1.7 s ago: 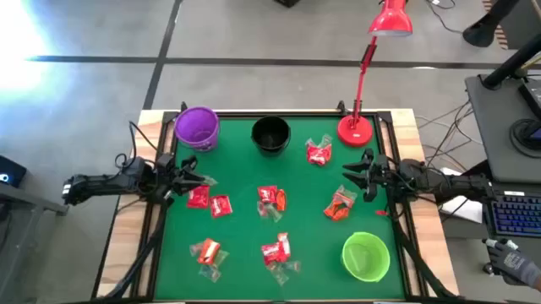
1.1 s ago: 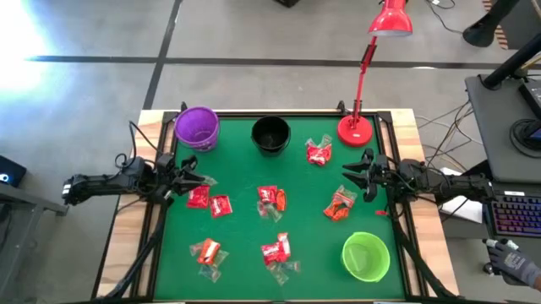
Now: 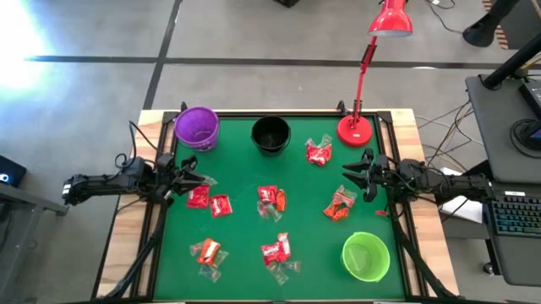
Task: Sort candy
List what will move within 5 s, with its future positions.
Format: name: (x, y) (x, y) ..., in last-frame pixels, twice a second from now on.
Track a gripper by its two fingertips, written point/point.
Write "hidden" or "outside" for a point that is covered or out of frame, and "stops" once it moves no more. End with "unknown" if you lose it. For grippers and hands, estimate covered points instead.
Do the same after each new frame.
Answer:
robot's left gripper: (206, 180)/(203, 184) (206, 180)/(203, 184) (206, 180)/(203, 184) (205, 180)/(203, 184) (205, 180)/(203, 184) (207, 166)/(206, 171) (204, 148)/(204, 152) (205, 146)/(206, 149) (210, 148)/(211, 151) (208, 141)/(209, 144) (204, 145)/(207, 153)
robot's right gripper: (339, 175)/(340, 169) (339, 175)/(340, 169) (339, 175)/(340, 168) (340, 174)/(340, 168) (339, 175)/(339, 169) (335, 177)/(336, 171) (335, 170)/(337, 165) (336, 163)/(338, 159) (337, 159)/(340, 156) stops

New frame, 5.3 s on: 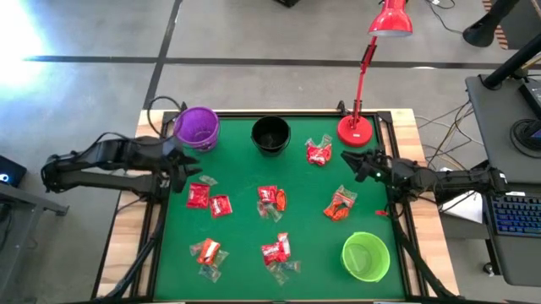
orange and white wrapped candy: (209, 251) (209, 251) (209, 251) (209, 251) (209, 251) hidden hidden hidden hidden hidden (205, 225)
robot's left gripper: (202, 165)/(204, 172) (207, 175)/(208, 181) (206, 198)/(207, 204) (203, 214)/(207, 219) (207, 237)/(213, 241) (204, 245)/(211, 250) (205, 247)/(212, 252) (204, 246)/(212, 250) (209, 249)/(216, 253) (215, 254)/(216, 254) (209, 232)/(209, 232)
robot's right gripper: (338, 155)/(340, 153) (335, 154)/(336, 150) (321, 148)/(324, 142) (325, 136)/(328, 129) stops

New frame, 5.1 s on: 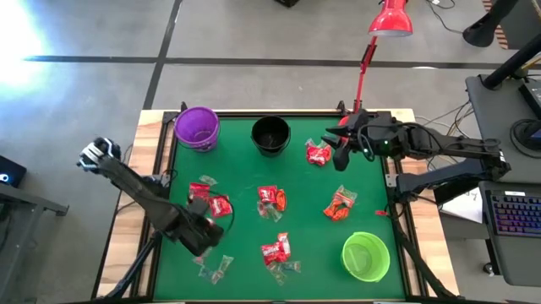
orange and white wrapped candy: (205, 225) (196, 181) (187, 146) hidden hidden (198, 134) hidden hidden (201, 133) stops
robot's left gripper: (206, 224)/(206, 224) (194, 177)/(194, 177) (184, 142)/(184, 142) (185, 121)/(185, 121) (192, 118)/(192, 118) (195, 123)/(199, 124) (205, 136)/(209, 139) (211, 153)/(213, 156) (203, 161)/(204, 165) stops
robot's right gripper: (321, 137)/(324, 130) (320, 137)/(324, 131) (320, 137)/(324, 131) (320, 137)/(324, 131) (320, 137)/(324, 131) (320, 138)/(324, 131) (335, 145)/(340, 139) (336, 162)/(341, 158) (341, 185)/(345, 180) (341, 193)/(345, 188) (342, 199)/(346, 194)

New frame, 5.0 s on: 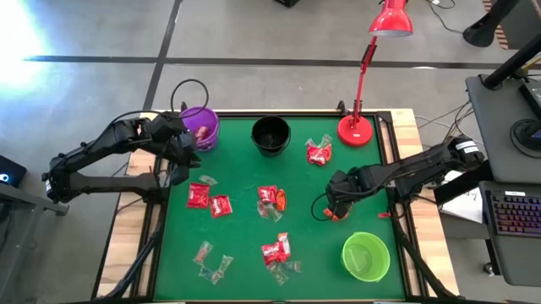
pink candy in clear wrapper: hidden hidden hidden hidden hidden (309, 171) (285, 161) (268, 159) (254, 158) (245, 157) (237, 151)
robot's left gripper: (201, 162)/(201, 166) (203, 162)/(203, 166) (204, 162)/(204, 166) (204, 162)/(204, 166) (204, 162)/(204, 166) (219, 157)/(219, 161) (237, 147)/(237, 154) (245, 152)/(244, 159) (248, 155)/(245, 161) (246, 159)/(246, 160) (242, 157)/(242, 157)
robot's right gripper: (342, 199)/(346, 194) (343, 200)/(347, 195) (344, 201)/(348, 197) (344, 203)/(346, 201) (338, 199)/(339, 199) (310, 175)/(311, 175) (289, 164)/(289, 164) (262, 162)/(262, 161) (250, 162)/(250, 162) (249, 163)/(250, 163) (249, 166)/(253, 159)

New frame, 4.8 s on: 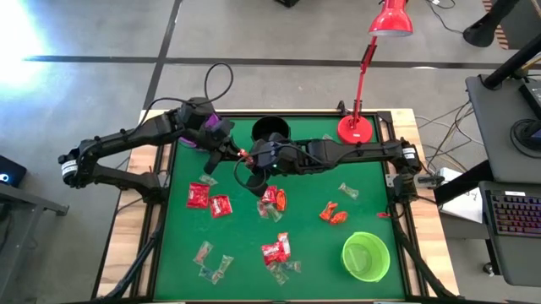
pink candy in clear wrapper: (246, 156) (224, 142) (211, 133) hidden hidden (206, 132) stops
robot's left gripper: (246, 159)/(246, 159) (230, 144)/(230, 144) (208, 134)/(208, 134) (195, 124)/(195, 125) (192, 125)/(197, 129) stops
robot's right gripper: (248, 165)/(250, 160) (260, 166)/(264, 158) (263, 163)/(267, 155) (266, 157)/(270, 149) (268, 157)/(272, 149) (295, 140)/(300, 133) (305, 156)/(307, 148) (312, 161)/(314, 154) (312, 161)/(314, 154) (314, 158)/(316, 151) (317, 157)/(318, 156)

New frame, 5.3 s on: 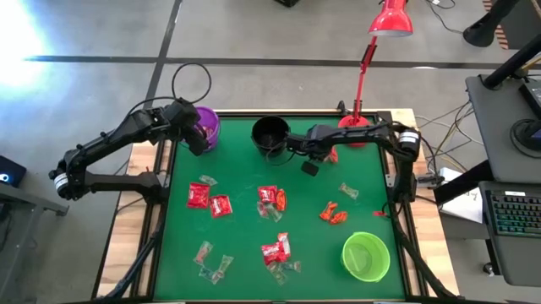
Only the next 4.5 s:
robot's left gripper: (194, 128)/(199, 133) (194, 128)/(199, 133) (195, 126)/(200, 131) (195, 126)/(200, 132) (196, 126)/(200, 131) (196, 125)/(200, 131) (199, 128)/(202, 134) (204, 136)/(207, 142) (204, 133)/(207, 142) (221, 157)/(222, 165)
robot's right gripper: (320, 153)/(320, 153) (323, 155)/(323, 155) (332, 170)/(332, 170) (342, 209)/(342, 209) (359, 243)/(359, 243) (362, 257)/(362, 257) (359, 255)/(364, 253) (348, 226)/(355, 224) (337, 205)/(343, 203) (335, 185)/(341, 182)

